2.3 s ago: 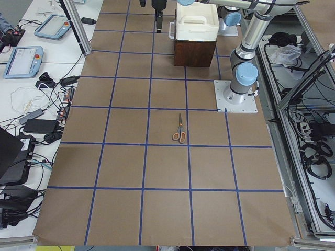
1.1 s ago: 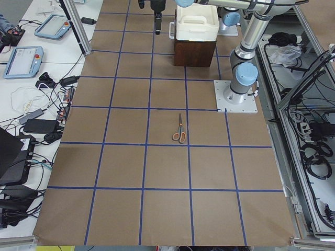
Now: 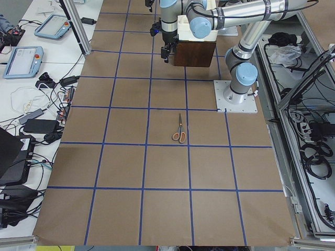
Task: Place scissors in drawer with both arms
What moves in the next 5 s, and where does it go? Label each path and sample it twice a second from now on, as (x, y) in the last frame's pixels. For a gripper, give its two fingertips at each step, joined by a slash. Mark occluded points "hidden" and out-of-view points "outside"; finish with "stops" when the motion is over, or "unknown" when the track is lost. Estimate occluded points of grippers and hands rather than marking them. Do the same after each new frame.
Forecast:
robot's left gripper: (167, 62)/(174, 53) (174, 89)/(186, 80) (177, 111)/(192, 105) (176, 127)/(191, 124) (175, 128)/(189, 127) (174, 128)/(189, 129) (174, 129)/(188, 130) (175, 130)/(185, 130) (176, 130)/(182, 131) (176, 131)/(182, 131) (174, 130)/(185, 131)
robot's right gripper: (151, 12)/(161, 6) (154, 23)/(165, 17) (157, 31)/(168, 25) (159, 35)/(169, 29) (160, 36)/(171, 29) (162, 35)/(172, 29) (162, 36)/(173, 30) (163, 37)/(174, 31) stops

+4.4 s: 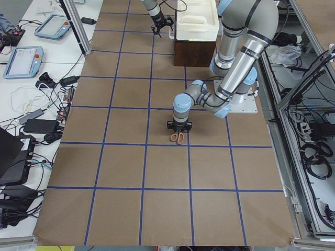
orange-handled scissors: (178, 132) (178, 133) (178, 133) (178, 133) (176, 132) (166, 124) (153, 92) (142, 61) (152, 45) (157, 43) (162, 41)
wooden drawer with white handle: (187, 34) (186, 34) (185, 34) (183, 34) (180, 34) (177, 34) (174, 34) (170, 34) (167, 34) (165, 34) (164, 34)
robot's left gripper: (176, 131)/(182, 131) (174, 130)/(184, 131) (173, 129)/(186, 130) (174, 129)/(184, 130) (174, 130)/(180, 131) (162, 121)/(168, 120) (145, 91)/(152, 90) (139, 60)/(145, 59) (148, 47)/(154, 45) (156, 45)/(162, 43) (160, 42)/(166, 41)
robot's right gripper: (162, 38)/(173, 31) (162, 39)/(173, 32) (162, 40)/(172, 33) (157, 40)/(168, 34) (154, 40)/(165, 34) (151, 40)/(162, 35) (148, 40)/(159, 35) (145, 40)/(156, 35) (143, 38)/(153, 33) (141, 39)/(151, 34) (139, 39)/(149, 34)

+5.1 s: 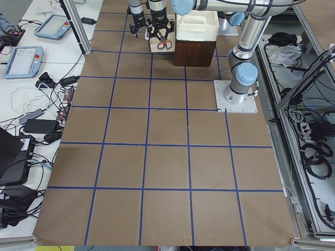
orange-handled scissors: (163, 41) (163, 41) (162, 41) (161, 38) (160, 35) (160, 32) (162, 30) (164, 28) (165, 31) (166, 35) (166, 36)
robot's left gripper: (160, 42)/(166, 40) (160, 42)/(166, 41) (160, 43)/(166, 41) (160, 43)/(165, 41) (158, 37)/(164, 36) (158, 32)/(163, 31) (158, 28)/(163, 28) (163, 28)/(168, 27) (165, 29)/(169, 28) (164, 29)/(171, 27) (159, 25)/(172, 22)
robot's right gripper: (138, 39)/(149, 34) (138, 39)/(148, 34) (138, 38)/(148, 33) (139, 32)/(150, 27) (140, 19)/(150, 14) outside outside outside stops

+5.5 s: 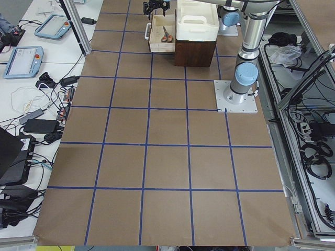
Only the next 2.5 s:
robot's left gripper: (150, 20)/(164, 17) (152, 25)/(162, 17) (161, 37)/(161, 28) (160, 36)/(157, 26) (156, 36)/(153, 25) (157, 38)/(155, 27)

